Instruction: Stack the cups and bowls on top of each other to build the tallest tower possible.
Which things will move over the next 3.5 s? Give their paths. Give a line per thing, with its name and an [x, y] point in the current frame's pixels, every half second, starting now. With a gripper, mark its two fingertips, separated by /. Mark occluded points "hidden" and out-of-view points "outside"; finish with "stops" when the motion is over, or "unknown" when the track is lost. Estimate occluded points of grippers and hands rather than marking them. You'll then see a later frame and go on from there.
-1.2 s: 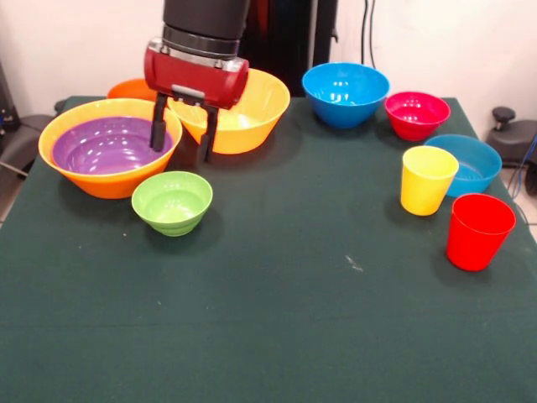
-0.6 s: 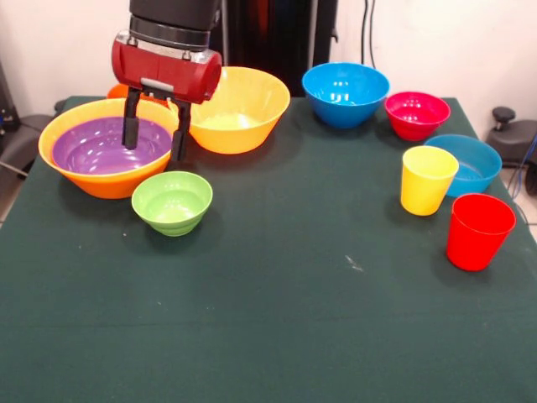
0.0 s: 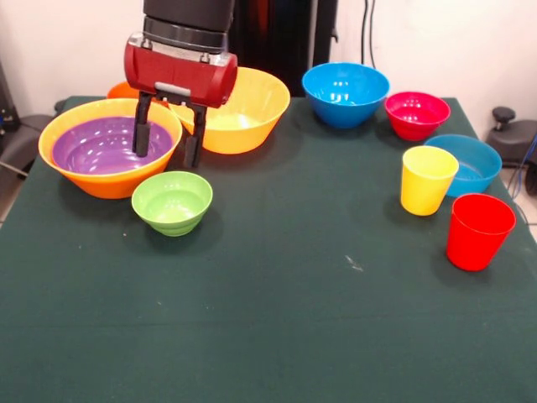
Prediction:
gripper: [189, 167]/[152, 158] [205, 169]/[167, 161] [232, 179]/[193, 171] [267, 196]/[230, 189] [252, 199]/[217, 190] [234, 192]/[202, 182] [234, 188]/[203, 178] [225, 186]/[195, 176]

